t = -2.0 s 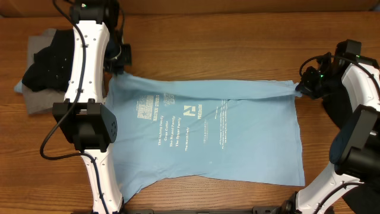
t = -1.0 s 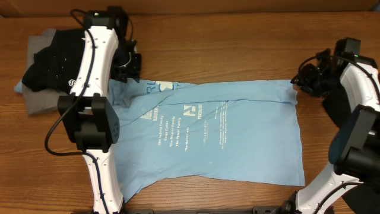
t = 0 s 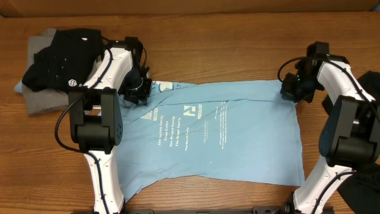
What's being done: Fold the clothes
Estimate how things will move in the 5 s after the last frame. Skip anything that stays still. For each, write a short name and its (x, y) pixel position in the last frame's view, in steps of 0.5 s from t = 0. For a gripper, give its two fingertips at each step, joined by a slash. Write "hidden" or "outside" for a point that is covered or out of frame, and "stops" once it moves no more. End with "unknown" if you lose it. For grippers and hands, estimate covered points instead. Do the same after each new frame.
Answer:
robot's left gripper: (137, 102)/(145, 102) (131, 104)/(137, 103) (136, 100)/(142, 99) (136, 79)/(143, 78) (137, 80)/(143, 79) (137, 80)/(143, 79) (145, 76)/(157, 77) (168, 79)/(179, 85) (169, 89)/(177, 93) (172, 96)/(172, 96) (172, 102)/(173, 102)
robot's right gripper: (284, 98)/(284, 99) (290, 102)/(292, 103) (272, 75)/(281, 79) (268, 81)/(277, 84) (272, 89)/(272, 89) (275, 96)/(275, 96) (253, 87)/(257, 88) (257, 77)/(262, 78) (259, 79)/(264, 80) stops

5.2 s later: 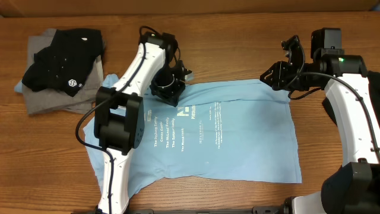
robot's left gripper: (176, 105)/(176, 105) (176, 119)/(176, 119) (177, 113)/(177, 113) (174, 116)/(175, 116) (173, 121)/(174, 121) (173, 120)/(175, 121) (173, 120)/(175, 120) (175, 119)/(175, 119) (191, 91)/(191, 91) (211, 108)/(211, 108) (213, 114)/(213, 114)
robot's right gripper: (261, 80)/(266, 81) (261, 80)/(266, 81) (268, 74)/(276, 76) (264, 86)/(273, 89) (253, 82)/(261, 85) (254, 90)/(261, 93) (264, 99)/(264, 99) (269, 105)/(270, 106) (277, 99)/(278, 100) (288, 79)/(291, 80) (290, 77)/(294, 79)

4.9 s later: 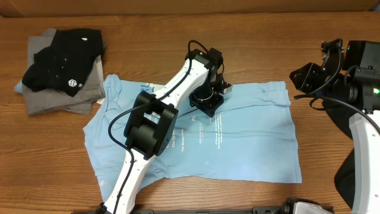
robot's left gripper: (213, 115)/(213, 115) (208, 104)/(208, 104) (204, 94)/(205, 94) (210, 104)/(210, 104) (210, 113)/(211, 113) (197, 99)/(205, 104) (201, 102)/(207, 106) (205, 109)/(205, 109) (211, 121)/(211, 121) (213, 123)/(214, 123) (230, 87)/(235, 91)

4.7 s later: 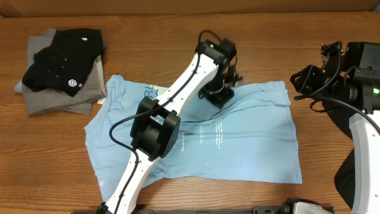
robot's left gripper: (223, 103)/(223, 103) (231, 87)/(239, 93) (237, 95)/(245, 102) (240, 108)/(240, 108) (243, 123)/(248, 127) (255, 94)/(262, 102) (260, 96)/(267, 104) (261, 98)/(268, 108) (267, 110)/(267, 110) (269, 123)/(269, 123) (270, 108)/(276, 116)
robot's right gripper: (290, 81)/(295, 82) (290, 82)/(295, 84) (290, 82)/(295, 84) (290, 82)/(295, 84) (291, 83)/(296, 85) (299, 82)/(304, 85) (320, 85)/(325, 89) (319, 87)/(324, 92) stops

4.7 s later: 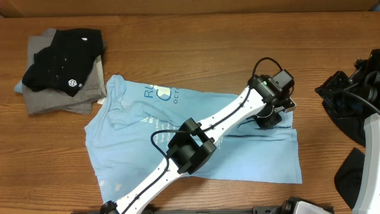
robot's left gripper: (266, 121)/(270, 126) (273, 105)/(275, 107) (277, 113)/(280, 116) (270, 107)/(270, 107) (261, 94)/(265, 98) (270, 102)/(270, 102) (265, 96)/(268, 98) (259, 91)/(266, 97) (259, 96)/(264, 100) (265, 104)/(265, 104) (275, 112)/(275, 112)

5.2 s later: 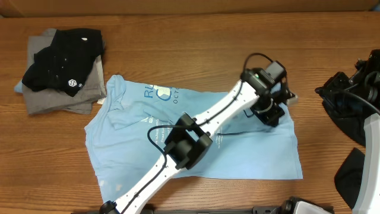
light blue t-shirt: (189, 135) (189, 135) (189, 136) (189, 136) (197, 133) (209, 131) stops
robot's left gripper: (278, 126)/(278, 126) (265, 105)/(276, 116) (197, 66)/(198, 66) (164, 41)/(165, 41) (140, 26)/(149, 29) (144, 49)/(154, 52) (143, 79)/(155, 81) (150, 109)/(162, 110) (152, 113)/(152, 113) (144, 90)/(161, 93) (165, 101)/(165, 101)
robot's right gripper: (319, 91)/(324, 96) (319, 87)/(327, 94) (298, 93)/(303, 97) (277, 98)/(277, 98) (298, 90)/(298, 90) (304, 88)/(306, 91) (313, 71)/(319, 76) (304, 79)/(310, 84) stops

